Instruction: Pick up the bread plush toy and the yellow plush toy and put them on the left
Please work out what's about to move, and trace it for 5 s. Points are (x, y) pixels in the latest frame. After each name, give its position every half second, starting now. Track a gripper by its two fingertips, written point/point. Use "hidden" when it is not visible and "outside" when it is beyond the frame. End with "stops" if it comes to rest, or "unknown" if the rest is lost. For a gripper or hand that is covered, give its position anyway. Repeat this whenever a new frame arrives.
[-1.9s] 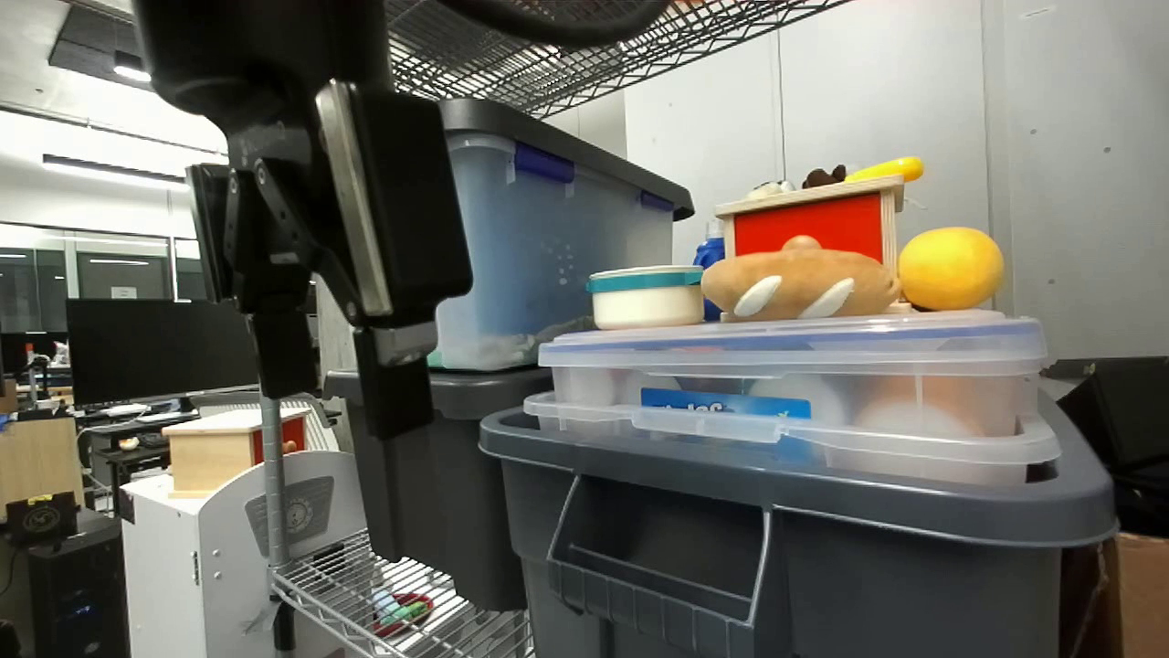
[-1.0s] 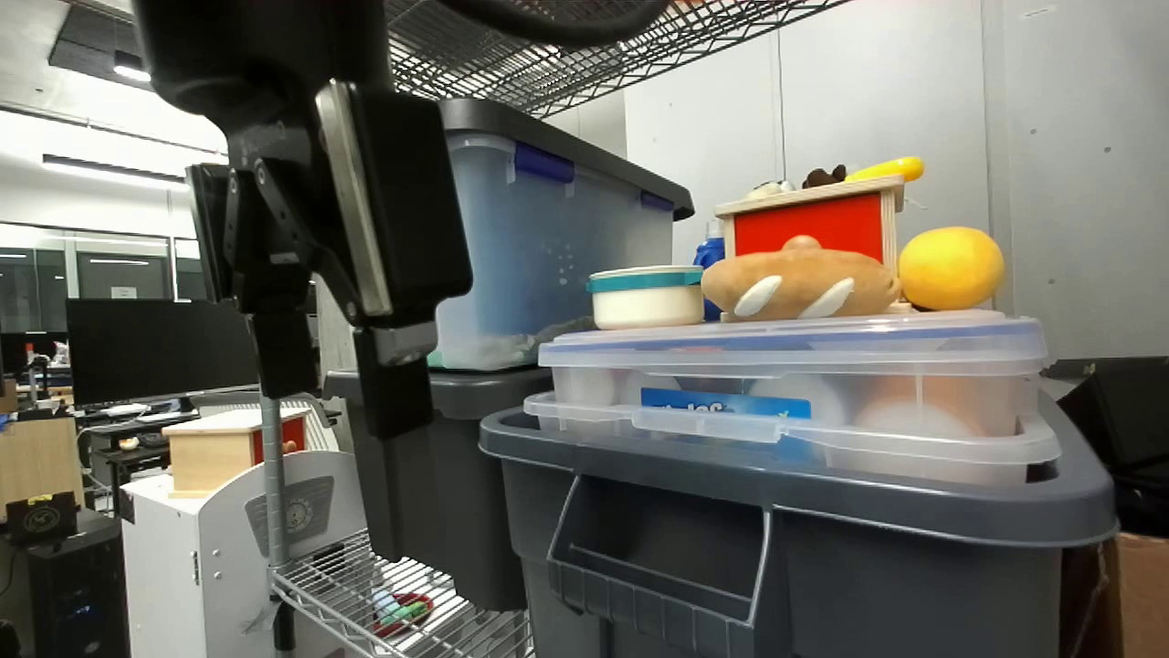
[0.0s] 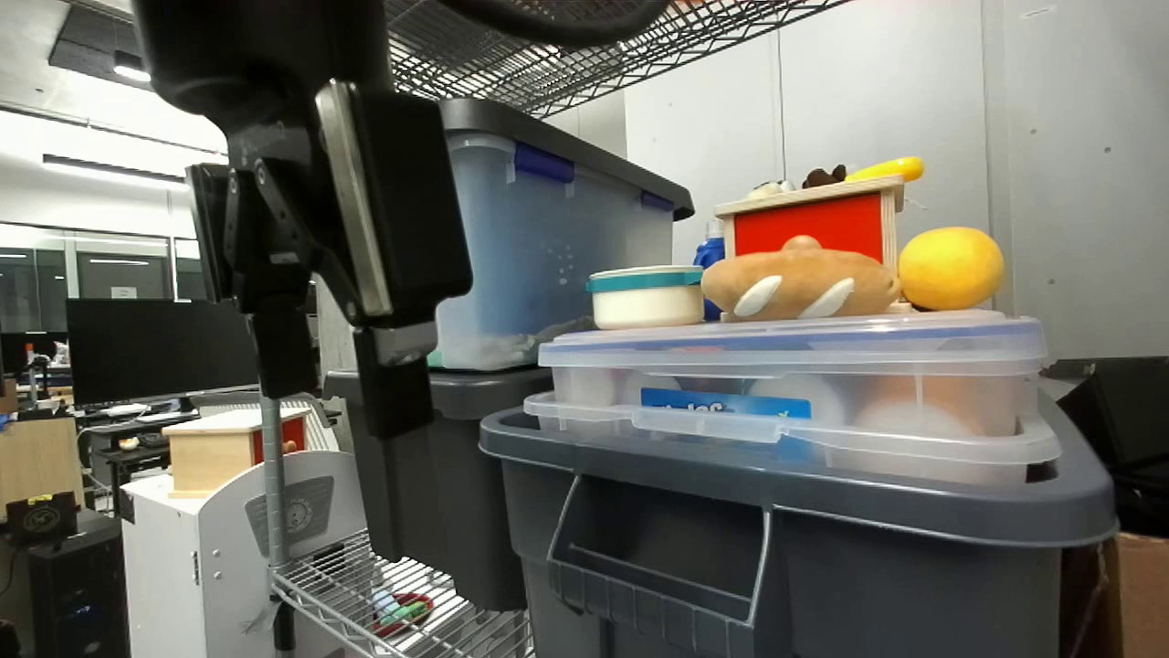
gripper: (401, 434)/(294, 401) (401, 434)/(294, 401) (401, 434)/(294, 401) (401, 434)/(294, 401) (401, 434)/(294, 401) (424, 425)/(315, 394) (421, 434)/(310, 405) (465, 439)/(344, 418) (595, 432)/(442, 422) (599, 369)/(444, 376) (621, 195)/(466, 256)

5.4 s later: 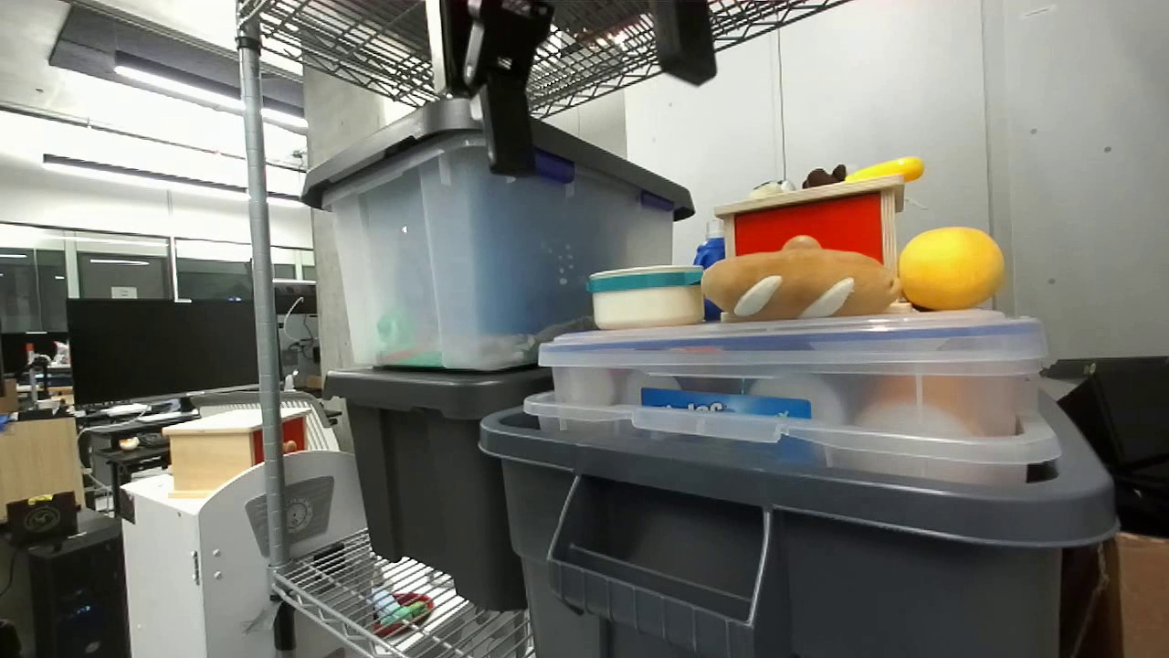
gripper: (691, 73)/(523, 172) (726, 102)/(555, 189) (743, 213)/(573, 265) (818, 289)/(650, 317) (817, 255)/(660, 283) (838, 262)/(688, 286) (835, 286)/(688, 305) (833, 245)/(689, 272) (846, 259)/(708, 287) (849, 276)/(716, 301) (839, 272)/(715, 296)

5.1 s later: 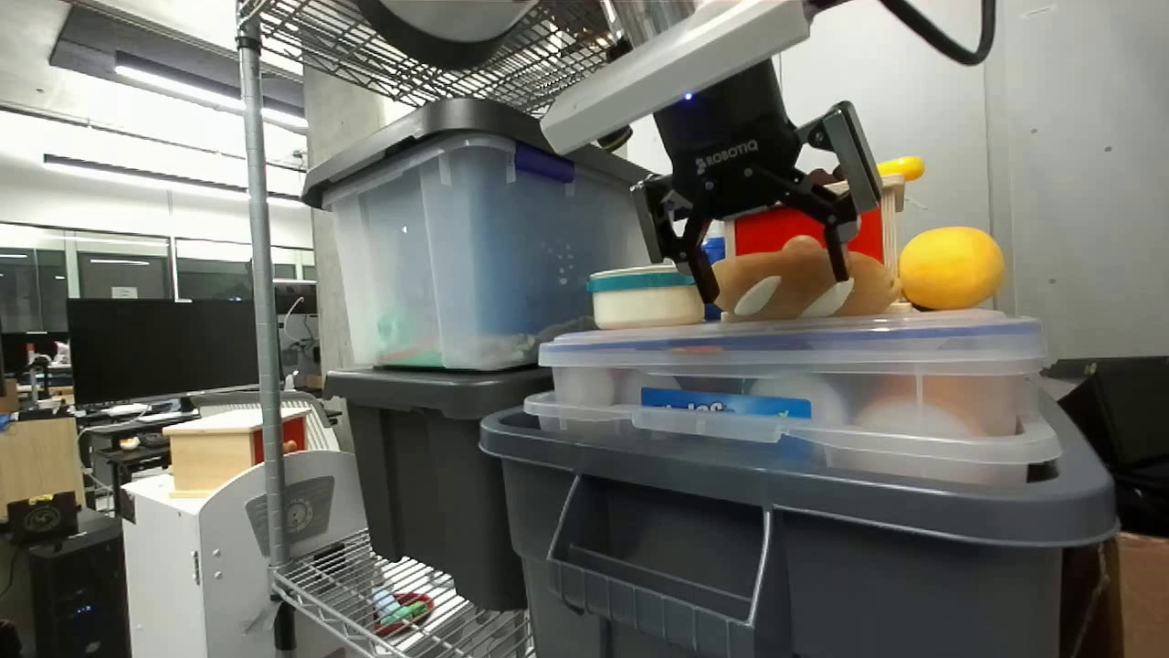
bread plush toy: (800, 287) (806, 287) (809, 287) (811, 284) (804, 265) (775, 208) (728, 190) (659, 187) (659, 197) (662, 206) (666, 212)
gripper: (839, 279)/(718, 302) (855, 292)/(737, 314) (835, 305)/(766, 317) (811, 308)/(798, 310) (801, 283)/(791, 285) (774, 221)/(764, 224) (722, 208)/(713, 210) (650, 202)/(642, 205) (639, 208)/(632, 210) (666, 236)/(659, 238) (677, 235)/(669, 237)

